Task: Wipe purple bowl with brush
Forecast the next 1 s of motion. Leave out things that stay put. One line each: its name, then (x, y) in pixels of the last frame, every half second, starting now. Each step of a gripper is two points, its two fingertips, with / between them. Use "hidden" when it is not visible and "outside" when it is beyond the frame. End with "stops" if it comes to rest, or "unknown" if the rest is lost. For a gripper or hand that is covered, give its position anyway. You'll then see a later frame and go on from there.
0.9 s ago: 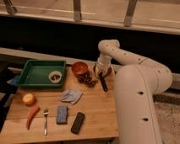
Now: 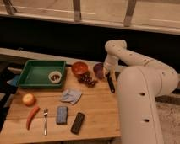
brush with black handle: (109, 80) (102, 78) (105, 81)
robot's right gripper: (107, 77)/(110, 77) (99, 75)/(102, 75) (102, 78)/(106, 78)

